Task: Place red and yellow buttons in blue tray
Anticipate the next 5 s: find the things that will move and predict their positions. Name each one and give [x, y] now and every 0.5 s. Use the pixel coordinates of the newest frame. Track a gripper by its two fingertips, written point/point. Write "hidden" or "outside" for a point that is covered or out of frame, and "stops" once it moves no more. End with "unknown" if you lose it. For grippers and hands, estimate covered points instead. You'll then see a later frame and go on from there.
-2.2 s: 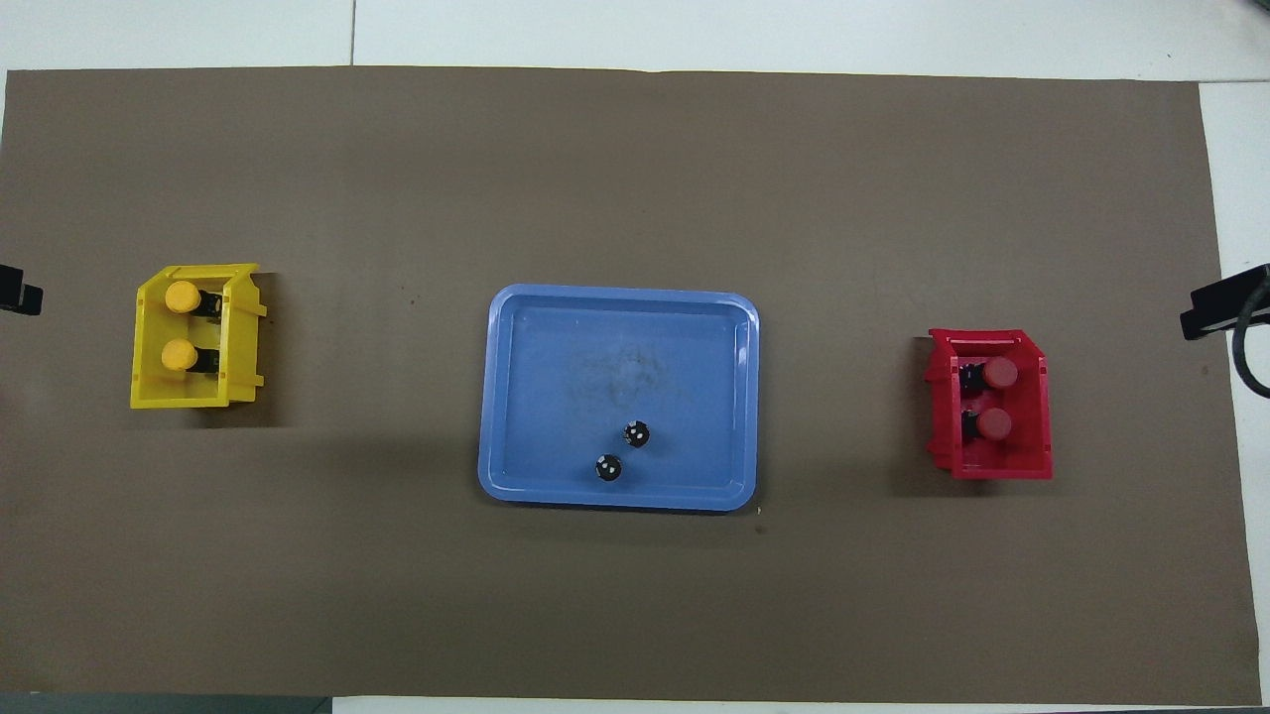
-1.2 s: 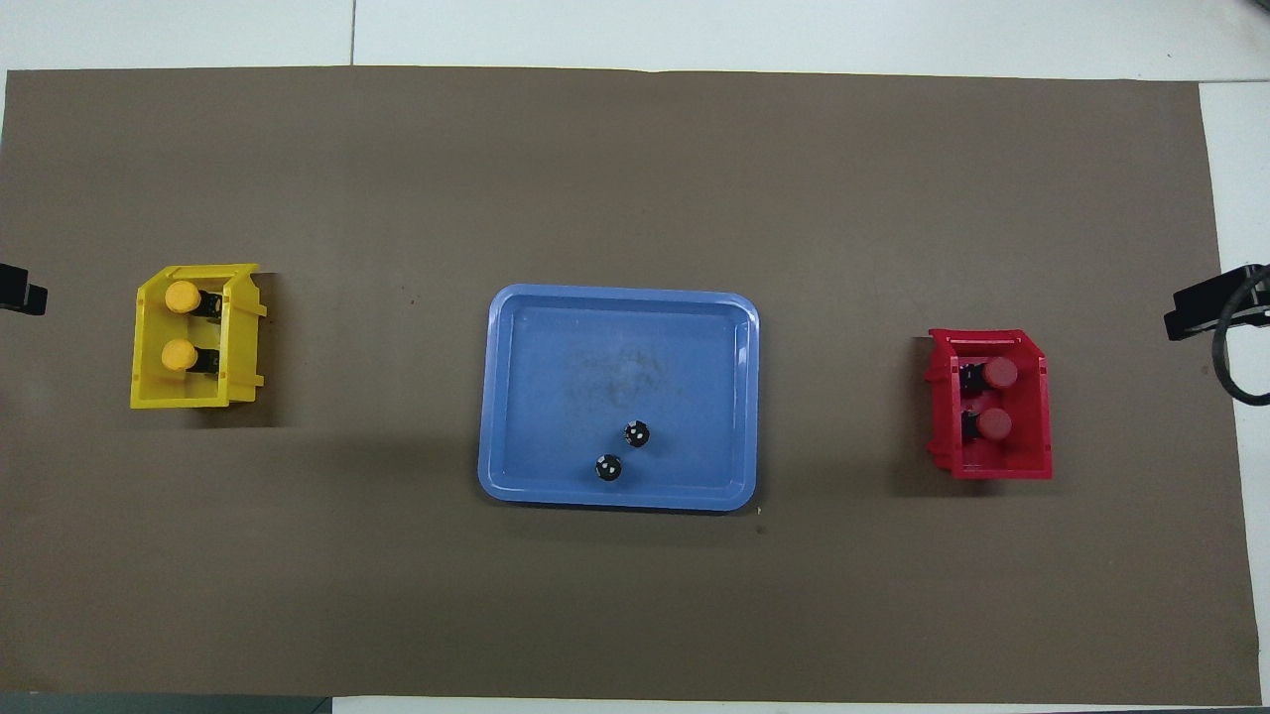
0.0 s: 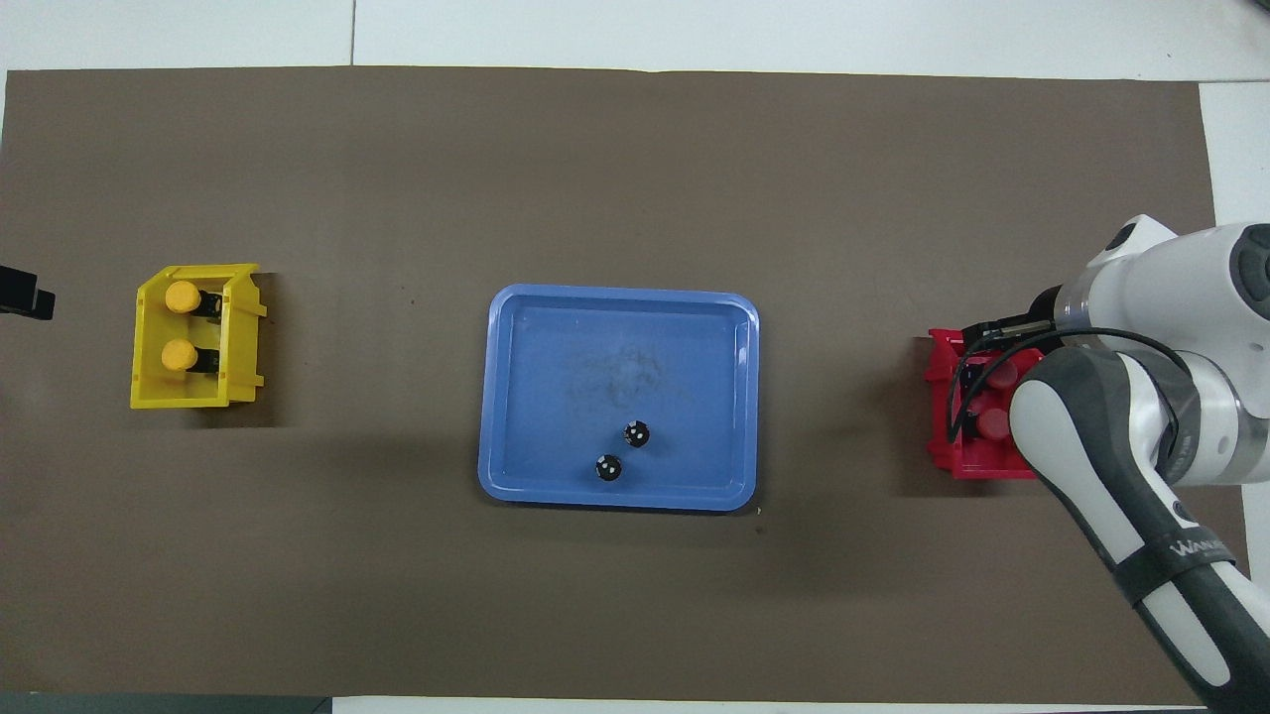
red button: [990, 375] [990, 375] [990, 375] [995, 370] [1008, 357] hidden hidden hidden [642, 377] stops
yellow button: [193, 299] [193, 299] [193, 299] [193, 299] [193, 299] [193, 299] [193, 299] [193, 299] [187, 286] [294, 284] [498, 324]
robot's left gripper: [37, 305]/outside [42, 308]/outside [43, 308]/outside [44, 308]/outside [32, 275]/outside [154, 282]/[94, 283] [177, 285]/[120, 286] [201, 289]/[146, 290] [199, 290]/[167, 290] [235, 229]/[194, 230] [506, 309]/[473, 314]
robot's right gripper: [1023, 335]/[971, 342] [1017, 351]/[967, 357] [1018, 363]/[969, 368] [1010, 370]/[978, 373] [1034, 324]/[998, 329] [742, 343]/[706, 343] [684, 361]/[650, 359] [663, 376]/[627, 373] [765, 320]/[697, 320] [1066, 357]/[1002, 370] [1033, 390]/[978, 401]

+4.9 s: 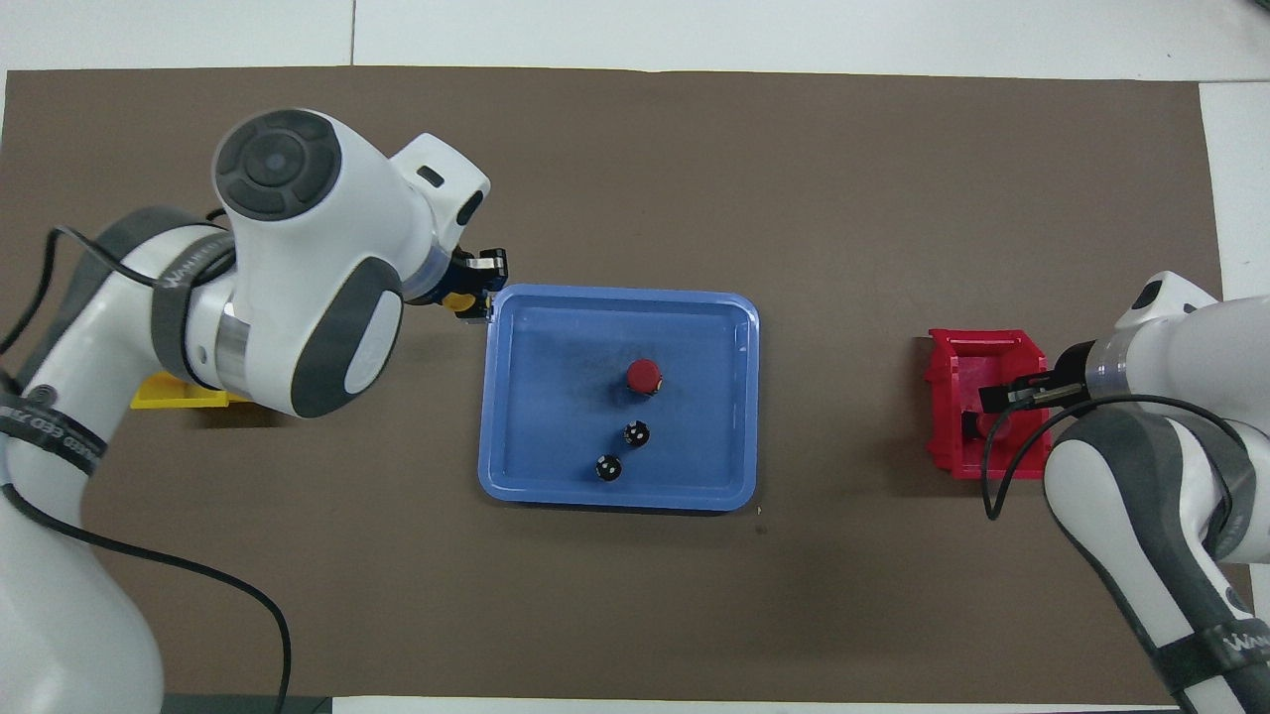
red button: [988, 424] [988, 424] [988, 424] hidden hidden hidden hidden [718, 375] stops
yellow button: [466, 301] [557, 360] [579, 372] stops
yellow button: hidden hidden [188, 357] hidden hidden [188, 357] [188, 357] [188, 357] [149, 335] [307, 303] [383, 327]
robot's left gripper: [476, 287]/[441, 292] [573, 355]/[540, 359] [582, 357]/[551, 362] [547, 340]/[468, 349] [252, 289]/[160, 290] [165, 323]/[86, 326] [184, 336]/[133, 337] [197, 349]/[152, 351] [152, 328]/[116, 326] [366, 294]/[329, 296] [507, 349]/[473, 348]
robot's right gripper: [1042, 384]/[986, 396] [1022, 405]/[971, 412] [1017, 419]/[971, 425] [1015, 411]/[983, 416] [840, 357]/[803, 357] [759, 368]/[725, 367] [742, 377]/[704, 375] [863, 315]/[779, 308] [1156, 294]/[1053, 295] [1238, 300]/[1124, 303] [1260, 300]/[1148, 305]

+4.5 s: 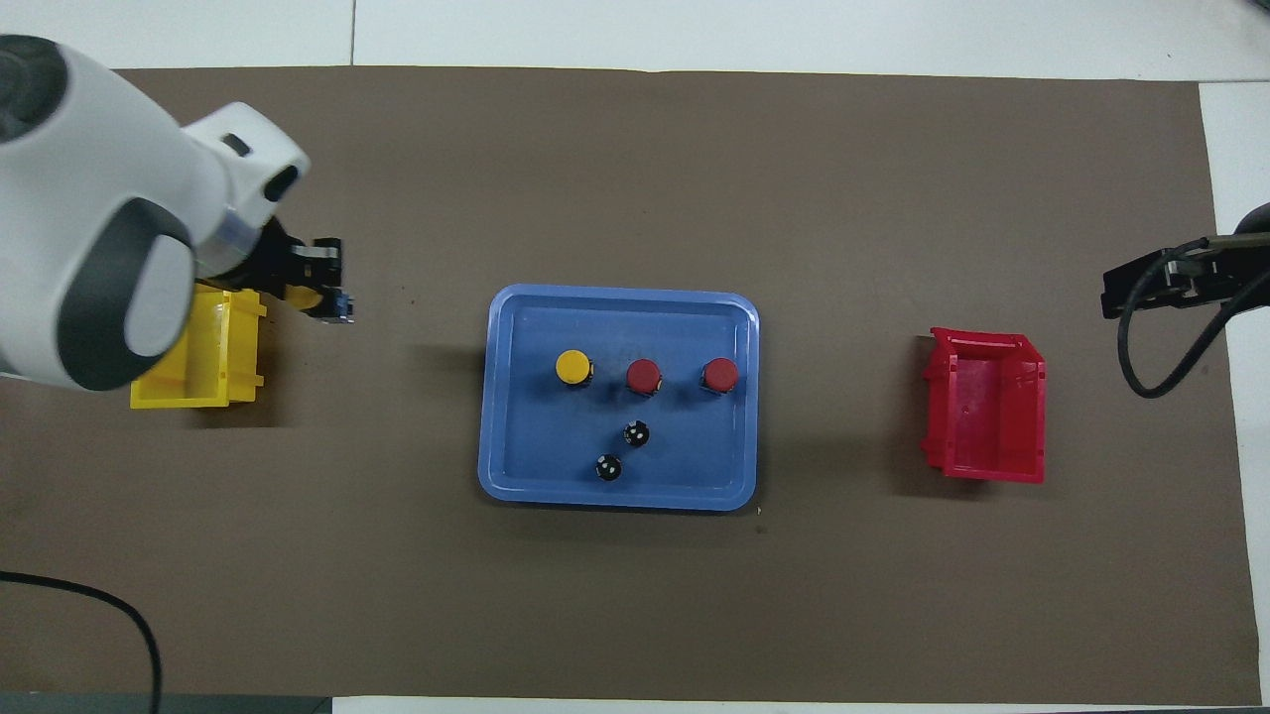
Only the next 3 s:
yellow button: [317, 301] [387, 329] [456, 356] [510, 377] stops
robot's left gripper: [384, 298]/[348, 301] [509, 351]/[475, 350] [516, 361]/[484, 359] [519, 370]/[487, 369] [533, 368]/[479, 365] [430, 321]/[344, 325] [152, 307]/[55, 315]

